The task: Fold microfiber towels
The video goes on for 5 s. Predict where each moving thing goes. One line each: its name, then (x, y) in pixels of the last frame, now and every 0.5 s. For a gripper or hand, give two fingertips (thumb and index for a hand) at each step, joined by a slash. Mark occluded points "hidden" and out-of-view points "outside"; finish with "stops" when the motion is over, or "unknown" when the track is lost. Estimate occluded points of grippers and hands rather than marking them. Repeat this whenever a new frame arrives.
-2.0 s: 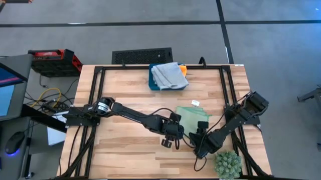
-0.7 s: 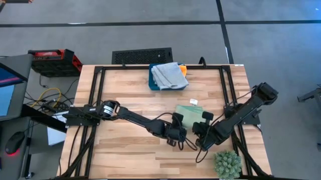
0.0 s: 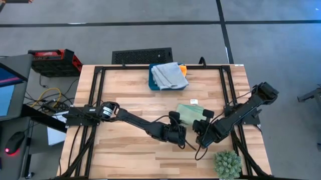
light green microfiber towel: (191, 116) (191, 116) (191, 116) (191, 116) (193, 114) (193, 114) (189, 111) (179, 98) (171, 87) (171, 82) (170, 79)
robot's left gripper: (181, 121)/(181, 126) (182, 121)/(182, 126) (183, 122)/(182, 127) (183, 120)/(183, 125) (181, 118)/(181, 123) (181, 119)/(181, 120) (179, 115)/(179, 115) (168, 102)/(168, 102) (159, 79)/(159, 79) (157, 68)/(157, 68) (156, 63)/(156, 64)
robot's right gripper: (197, 124)/(198, 124) (197, 124)/(198, 124) (197, 125)/(197, 124) (197, 125)/(197, 124) (197, 125)/(197, 125) (196, 125)/(197, 125) (195, 120)/(196, 120) (185, 98)/(185, 98) (180, 77)/(180, 77) (177, 69)/(177, 68) (176, 65)/(176, 64)

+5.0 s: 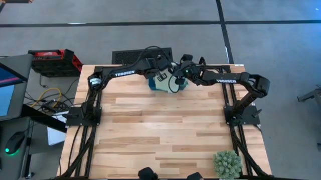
light green microfiber towel: (170, 79) (170, 75) stops
robot's left gripper: (156, 63)/(156, 64) (152, 60)/(155, 64) (148, 59)/(151, 63) (131, 63)/(131, 63) (124, 79)/(124, 79) (127, 100)/(127, 100) (122, 101)/(122, 101) (124, 105)/(124, 105) stops
robot's right gripper: (176, 65)/(176, 64) (176, 66)/(178, 61) (178, 70)/(180, 65) (191, 82)/(192, 81) (207, 96)/(207, 95) (205, 111)/(205, 111) (201, 114)/(201, 114) stops

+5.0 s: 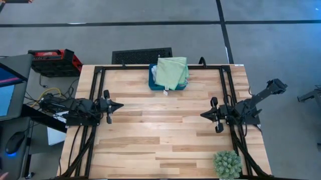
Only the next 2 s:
human hand: (8, 173)/(1, 170) (19, 149)/(9, 142) (22, 147)/(15, 138) stops

